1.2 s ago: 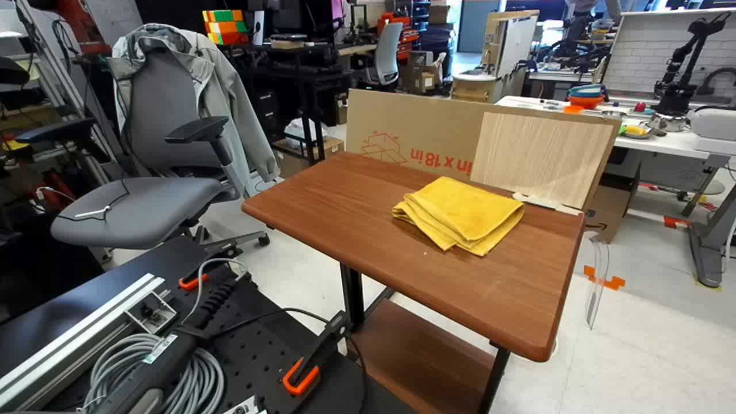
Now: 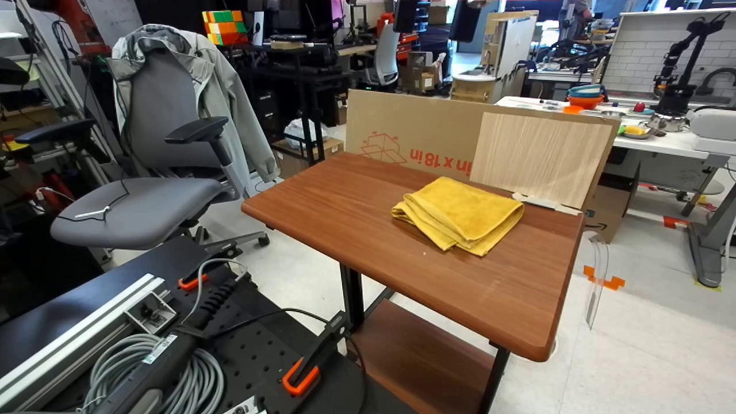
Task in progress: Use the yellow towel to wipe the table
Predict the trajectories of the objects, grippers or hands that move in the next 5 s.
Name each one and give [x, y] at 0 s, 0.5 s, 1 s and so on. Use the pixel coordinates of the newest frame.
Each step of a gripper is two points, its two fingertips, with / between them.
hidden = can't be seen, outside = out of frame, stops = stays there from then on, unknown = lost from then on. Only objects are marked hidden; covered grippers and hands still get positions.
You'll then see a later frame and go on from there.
yellow towel: [460, 214] [460, 214] [460, 214] [457, 213] [455, 212] [422, 212] [410, 219] [448, 240] [491, 250] [484, 218] [420, 195]
gripper: [462, 44]/[407, 36] [463, 68]/[430, 50] [490, 170]/[479, 142] [474, 219]/[471, 192] [468, 221]/[465, 195] [440, 235]/[435, 210] [398, 230]/[390, 206] [490, 279]/[485, 246] [498, 279]/[502, 247] [496, 241]/[511, 217] [448, 212]/[452, 189]

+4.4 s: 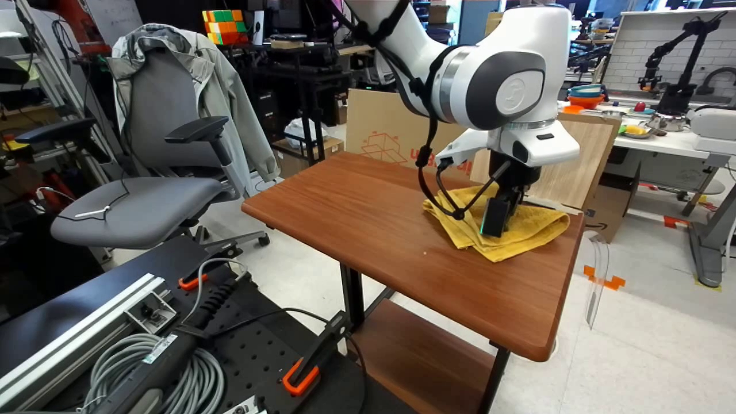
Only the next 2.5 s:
yellow towel: [497, 222] [433, 200] [369, 178] [337, 181] [377, 217] [422, 243]
gripper: [497, 245]/[512, 220] [462, 220]/[468, 197] [381, 187]/[380, 164] [341, 190]/[338, 168] [379, 232]/[378, 209] [474, 268]/[478, 237]

